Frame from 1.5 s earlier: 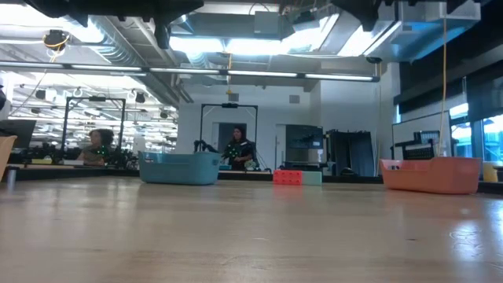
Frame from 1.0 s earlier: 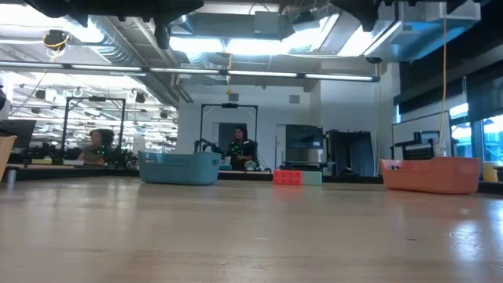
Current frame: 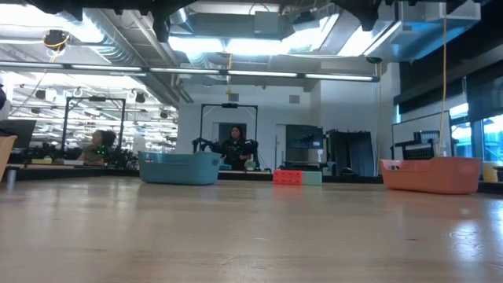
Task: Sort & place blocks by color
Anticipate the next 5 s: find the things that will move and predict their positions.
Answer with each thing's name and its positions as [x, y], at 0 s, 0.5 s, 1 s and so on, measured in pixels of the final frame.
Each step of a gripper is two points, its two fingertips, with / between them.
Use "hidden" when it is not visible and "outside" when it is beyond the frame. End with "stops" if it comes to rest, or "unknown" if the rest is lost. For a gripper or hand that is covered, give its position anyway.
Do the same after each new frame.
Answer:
red block: [288, 178] [288, 178] [288, 178] [288, 178] [288, 177] [292, 119] [316, 31] [321, 13] stops
robot's left gripper: outside outside outside outside outside outside outside outside [204, 1]/outside [204, 5]/outside [204, 0]/outside
robot's right gripper: outside outside/[329, 4] [282, 89]/[295, 102] [276, 163]/[291, 164] [287, 172]/[292, 171] [293, 112]/[295, 114] [321, 20]/[321, 30] [321, 10]/[320, 20] stops

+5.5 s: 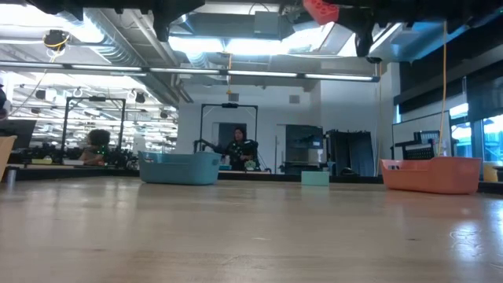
red block: [321, 8] [321, 7] [321, 7] [321, 7] [322, 5] [322, 4] [323, 13] [359, 80] [415, 150] [417, 169] [417, 171]
robot's right gripper: [321, 3]/[320, 13] [321, 3]/[320, 13] [321, 2]/[320, 13] [321, 2]/[320, 12] [322, 1]/[320, 11] outside/[321, 9] outside/[321, 9] [356, 89]/[359, 92] [419, 154]/[425, 154] [422, 165]/[430, 164] [416, 164]/[435, 164]

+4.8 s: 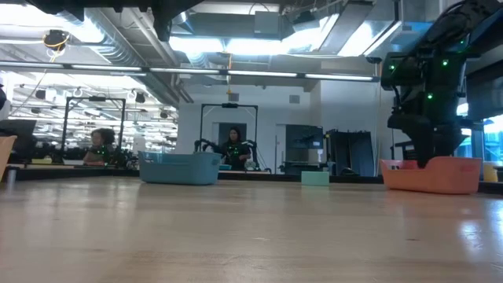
robot's left gripper: outside outside outside outside outside outside outside [115, 2]/outside outside outside [6, 142]/outside
robot's right gripper: [418, 165]/[434, 164] [381, 128]/[396, 132] [337, 51]/[341, 68] [328, 29]/[329, 48] outside/[322, 22] outside/[322, 8] outside/[322, 5] outside/[322, 5] outside/[323, 3] outside/[324, 2] outside/[325, 18]

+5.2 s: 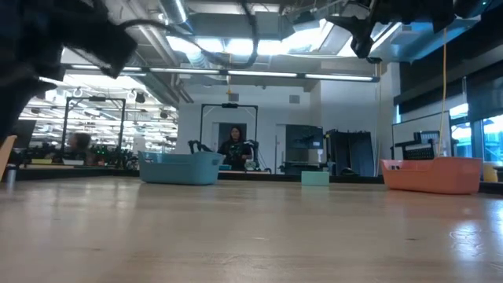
long red block: hidden hidden hidden [96, 126] [216, 16] [233, 26] [242, 25] [241, 17] [241, 16] [241, 14] [294, 29]
robot's left gripper: outside outside outside [125, 134]/[128, 134] [222, 16]/[228, 6] [235, 29]/[237, 16] [240, 28]/[243, 16] [239, 21]/[242, 9] [241, 21]/[244, 9] [242, 21]/[245, 6] [232, 28]/[235, 8]
robot's right gripper: outside/[325, 19] outside/[325, 20] outside/[325, 19] outside/[324, 14] outside [289, 3]/[290, 18] [254, 13]/[269, 23] [237, 17]/[256, 27] [236, 25]/[249, 31] [244, 26]/[249, 28] [288, 38]/[292, 39]

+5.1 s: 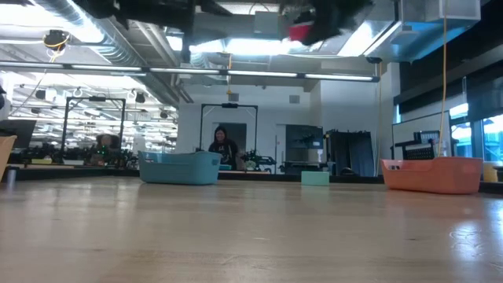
long red block: [305, 31] [376, 77] [390, 109] [405, 140] [416, 166] stops
robot's left gripper: [227, 31]/[231, 12] [213, 55]/[216, 38] [215, 45]/[218, 30] [215, 45]/[218, 29] [215, 45]/[218, 29] [216, 37]/[217, 18] [213, 33]/[214, 15] [210, 25]/[212, 14] [206, 20]/[207, 4] stops
robot's right gripper: [304, 43]/[308, 44] [371, 83]/[376, 87] [428, 141]/[436, 144] [414, 160]/[426, 162] [394, 129]/[416, 135] outside/[332, 23] outside/[332, 20] outside/[332, 20] [307, 82]/[320, 95] [309, 163]/[317, 164] [315, 179]/[321, 177]

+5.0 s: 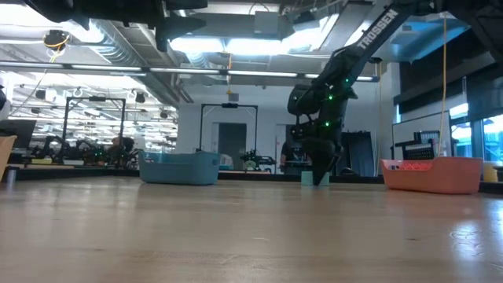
mint green block: [315, 178] [325, 160] [317, 88] [311, 30] [311, 30] [307, 29] [265, 14] [263, 16] [262, 17] [248, 22] [227, 28]
robot's left gripper: [205, 21]/[207, 5] [206, 22]/[207, 5] [207, 19]/[207, 0] [207, 15]/outside [207, 15]/outside [210, 21]/outside [249, 32]/[251, 12] [255, 24]/[255, 3] [266, 19]/outside [261, 22]/[261, 10] [213, 24]/[212, 12]
robot's right gripper: [315, 179]/[321, 177] [324, 161]/[327, 162] [322, 90]/[325, 100] [305, 30]/[306, 41] [305, 29]/[306, 41] [301, 28]/[302, 40] [260, 11]/[260, 24] [260, 13]/[260, 25] [257, 13]/[257, 25] [263, 16]/[263, 34] [307, 23]/[310, 49]

